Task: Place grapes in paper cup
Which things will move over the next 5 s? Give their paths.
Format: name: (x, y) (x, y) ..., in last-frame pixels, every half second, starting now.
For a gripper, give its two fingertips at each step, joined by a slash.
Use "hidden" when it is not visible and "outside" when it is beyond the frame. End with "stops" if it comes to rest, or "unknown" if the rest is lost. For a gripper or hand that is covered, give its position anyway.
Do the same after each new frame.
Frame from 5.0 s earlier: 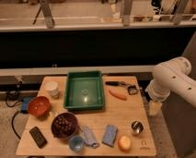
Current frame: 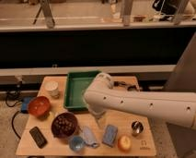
robot's right gripper: (101, 128)/(87, 108) (92, 130)/(78, 111) (87, 133)/(72, 114) (83, 134)/(68, 117) (81, 135)/(65, 119) (78, 131)/(66, 119) (79, 131)/(63, 116) (79, 132)/(63, 116) (79, 133)/(63, 118) (77, 132)/(60, 117) (75, 131)/(58, 116)

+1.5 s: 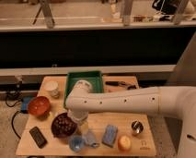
robot's right gripper: (83, 134)/(68, 117) (81, 135)/(65, 119) (78, 131)/(66, 119) (79, 131)/(63, 116) (79, 132)/(63, 116) (79, 133)/(63, 118) (77, 132)/(60, 117) (75, 131)/(58, 116) (74, 130)/(57, 116) (71, 129)/(59, 119) (71, 129)/(59, 120)

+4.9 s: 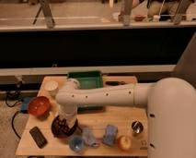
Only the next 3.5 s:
bunch of dark grapes: (63, 125) (64, 124) (64, 124) (65, 124) (66, 123) (66, 123) stops
robot's right gripper: (71, 129)/(59, 119) (71, 131)/(57, 120) (71, 132)/(57, 121) (67, 129)/(61, 125) (70, 132)/(59, 124) (70, 129)/(60, 121) (66, 123)/(64, 121) (66, 118)/(64, 117)

